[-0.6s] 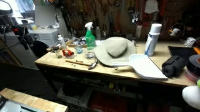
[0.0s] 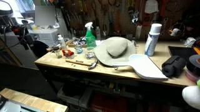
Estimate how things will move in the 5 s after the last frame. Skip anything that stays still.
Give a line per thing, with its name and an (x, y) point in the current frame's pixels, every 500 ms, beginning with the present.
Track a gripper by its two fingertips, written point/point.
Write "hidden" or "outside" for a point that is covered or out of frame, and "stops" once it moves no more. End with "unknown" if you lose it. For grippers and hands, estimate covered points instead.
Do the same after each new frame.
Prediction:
gripper: (34, 49)/(28, 50) (34, 49)/(28, 50) (34, 49)/(28, 49) (40, 43)/(34, 41) (48, 44)/(43, 43) (50, 44)/(45, 43) (55, 48)/(51, 47) (56, 49)/(53, 49) (56, 50)/(53, 49) (57, 50)/(56, 50) (57, 50)/(56, 49)

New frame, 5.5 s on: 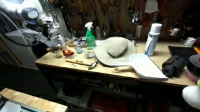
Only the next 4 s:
white pen: (54, 37) (55, 30) (62, 33) (71, 38) (81, 46) (89, 41) (91, 48) (91, 50) (91, 50)
gripper: (50, 41)/(50, 40) (49, 33)/(49, 32) (58, 37)/(58, 37) (64, 40)/(64, 40) (77, 49)/(77, 48) (84, 44)/(84, 44) (86, 47)/(86, 47) (85, 46)/(86, 44) (80, 33)/(78, 31)

